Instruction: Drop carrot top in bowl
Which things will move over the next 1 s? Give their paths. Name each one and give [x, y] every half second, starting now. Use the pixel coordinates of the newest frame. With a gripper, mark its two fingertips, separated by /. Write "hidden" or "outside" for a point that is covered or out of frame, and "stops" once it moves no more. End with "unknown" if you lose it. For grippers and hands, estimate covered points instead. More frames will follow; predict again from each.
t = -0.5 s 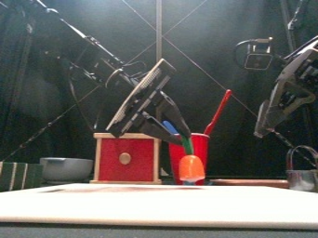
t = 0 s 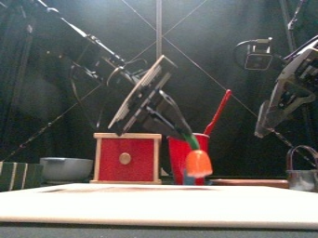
orange toy carrot top with green stem: [197, 158] [165, 98] [107, 100]
left gripper: [185, 140]/[192, 134] [155, 83]/[158, 79] [98, 89]/[101, 85]

